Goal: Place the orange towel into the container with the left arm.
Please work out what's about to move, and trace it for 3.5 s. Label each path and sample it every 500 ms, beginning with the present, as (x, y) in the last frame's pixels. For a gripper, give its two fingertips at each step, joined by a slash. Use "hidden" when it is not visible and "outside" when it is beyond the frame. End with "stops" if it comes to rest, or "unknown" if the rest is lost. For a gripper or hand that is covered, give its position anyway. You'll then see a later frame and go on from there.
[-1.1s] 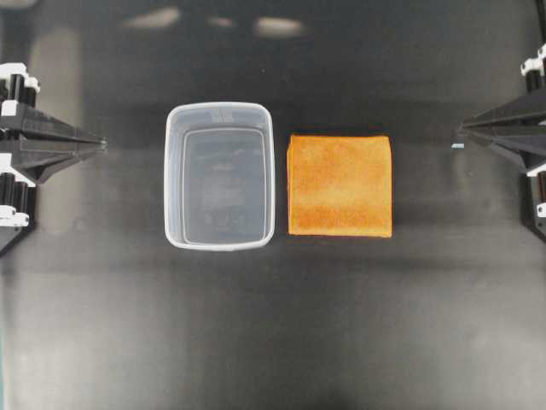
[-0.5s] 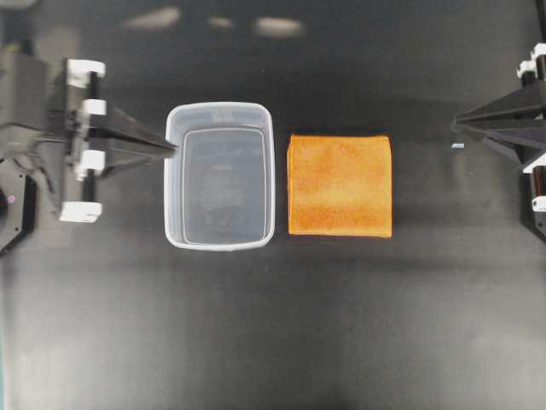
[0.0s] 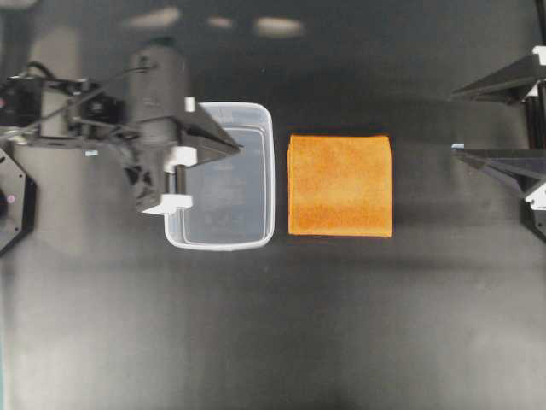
orange towel: (340, 185) (340, 185) (340, 185) (342, 187) (342, 189) (306, 163) (218, 152) (218, 150)
robot's left gripper: (236, 141)/(237, 151) (307, 119)/(312, 181) (341, 153)/(344, 205) (342, 167)/(343, 206) (349, 190)/(349, 198) (288, 140)/(288, 151) (203, 143)/(203, 153) (206, 142)/(206, 152)
robot's right gripper: (461, 161)/(455, 90) (489, 152)/(482, 80) (493, 151)/(486, 80) stops

